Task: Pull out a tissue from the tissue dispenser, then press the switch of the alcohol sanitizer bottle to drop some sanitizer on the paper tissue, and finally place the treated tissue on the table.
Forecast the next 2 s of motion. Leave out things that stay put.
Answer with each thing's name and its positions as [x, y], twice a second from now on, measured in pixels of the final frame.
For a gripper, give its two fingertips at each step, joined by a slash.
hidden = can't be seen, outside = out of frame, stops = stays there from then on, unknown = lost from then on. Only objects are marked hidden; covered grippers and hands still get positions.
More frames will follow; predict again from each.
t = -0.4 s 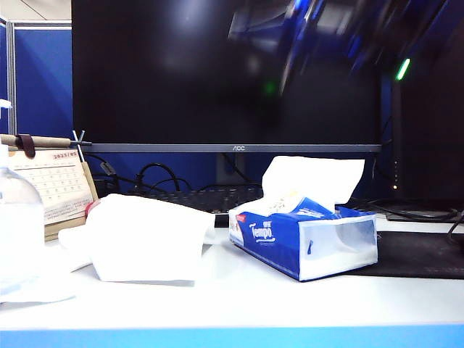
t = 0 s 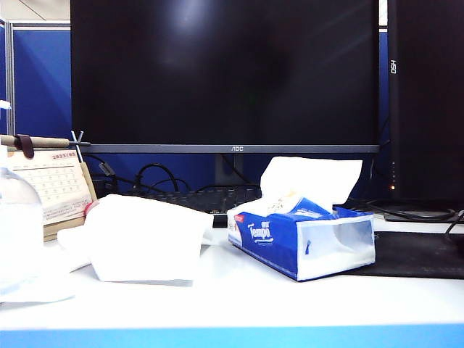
robot's right gripper: outside outside [459, 143]/[462, 146] outside outside

